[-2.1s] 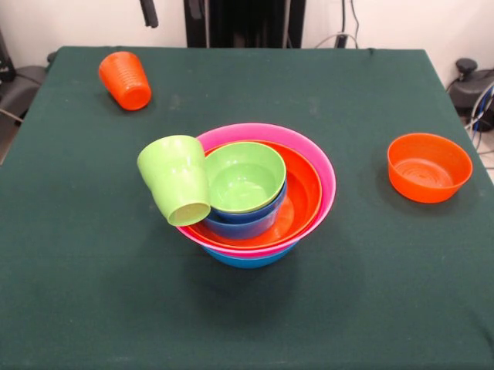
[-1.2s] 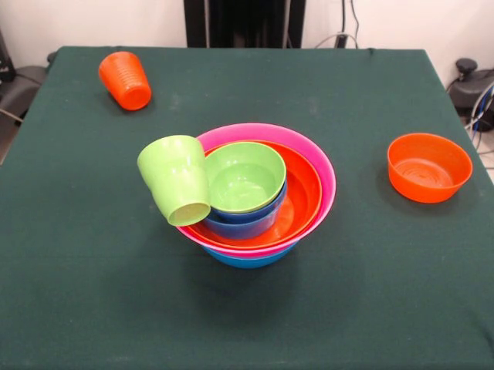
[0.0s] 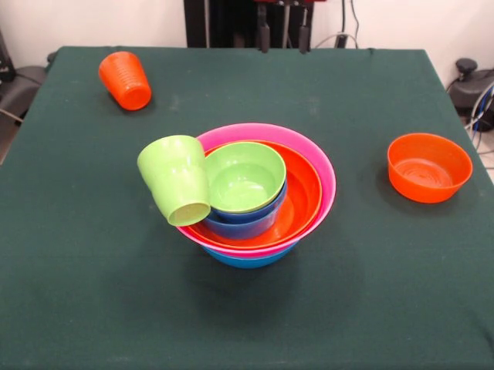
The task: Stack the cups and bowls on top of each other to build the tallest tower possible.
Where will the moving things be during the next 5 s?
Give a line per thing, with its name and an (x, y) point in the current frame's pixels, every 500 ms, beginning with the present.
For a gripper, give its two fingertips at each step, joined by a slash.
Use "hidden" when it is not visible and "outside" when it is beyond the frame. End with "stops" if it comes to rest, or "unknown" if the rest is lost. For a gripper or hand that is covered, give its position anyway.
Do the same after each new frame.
gripper: (305, 52)/(275, 51) (324, 69)/(296, 67) (344, 84)/(318, 80) (357, 111)/(332, 106) (348, 128)/(324, 122) (361, 124)/(335, 118) (373, 118)/(346, 112) (375, 117)/(347, 111) (390, 116)/(362, 110) (395, 125)/(369, 119) (386, 137)/(361, 130)

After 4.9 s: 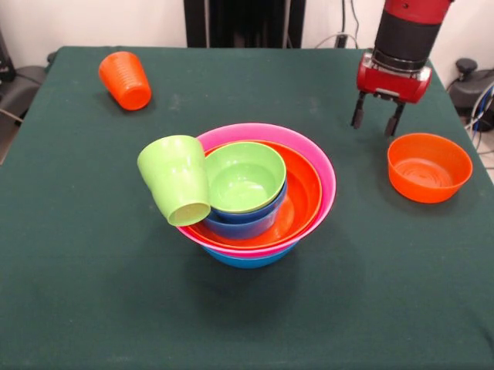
small orange bowl: (429, 167) (429, 167) (429, 167) (429, 167) (429, 167) (427, 163) (408, 142) (406, 138) (424, 141) (460, 154) (458, 163)
gripper: (387, 136)/(362, 129) (373, 137)/(347, 130) (387, 120)/(358, 114) (397, 117)/(367, 112) (407, 128)/(378, 122) (385, 146)/(359, 140) (370, 157)/(345, 150) (370, 157)/(345, 150) (373, 156)/(348, 149) (389, 144)/(363, 137) (397, 141)/(369, 133)

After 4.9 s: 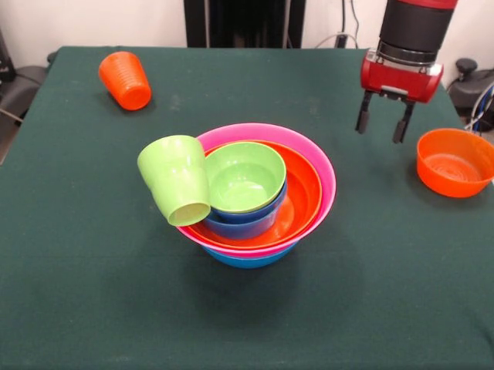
gripper: (396, 141)/(369, 133) (405, 140)/(376, 132) (430, 151)/(400, 142) (454, 161)/(423, 152) (432, 169)/(403, 159) (423, 171)/(394, 161) (410, 174)/(382, 164) (395, 165)/(367, 154) (415, 146)/(385, 135) (424, 126)/(392, 115) (403, 98)/(373, 87)

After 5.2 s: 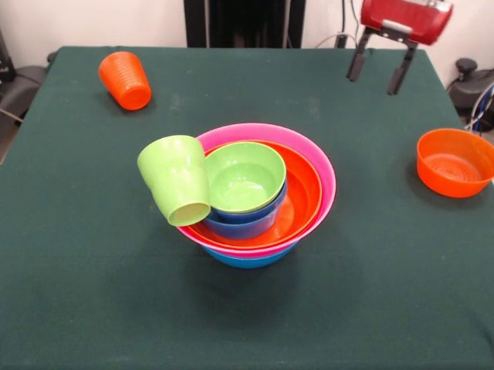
gripper: (389, 92)/(360, 81) (354, 103)/(328, 93) (363, 113)/(337, 106) (385, 104)/(359, 98) (399, 95)/(371, 92) (394, 81)/(366, 79) (391, 86)/(362, 86) (368, 100)/(341, 102) (358, 103)/(333, 106) (376, 98)/(350, 102) (451, 73)/(423, 80)

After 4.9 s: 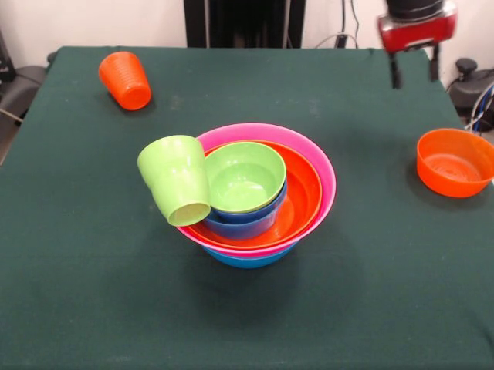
gripper: (436, 79)/(408, 85) (483, 66)/(455, 72) (473, 72)/(444, 77) (440, 91)/(412, 93) (418, 110)/(392, 111) (414, 116)/(388, 117) (415, 119)/(389, 120) (419, 106)/(390, 106) (409, 77)/(378, 76) (417, 74)/(385, 74) (422, 78)/(390, 80)

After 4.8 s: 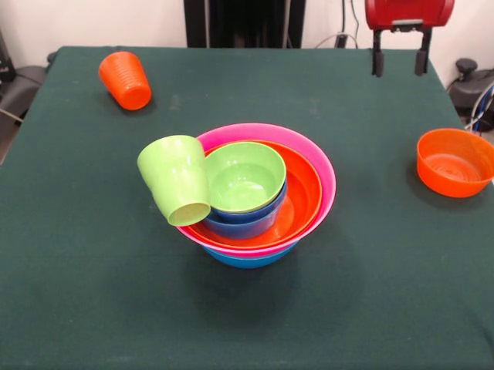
gripper: (420, 73)/(388, 74) (421, 89)/(390, 93) (397, 95)/(369, 100) (395, 88)/(369, 94) (413, 82)/(386, 90) (447, 73)/(421, 82) (457, 71)/(432, 79) (437, 84)/(412, 90) (414, 94)/(390, 99) (404, 103)/(379, 106) (399, 108)/(374, 111)

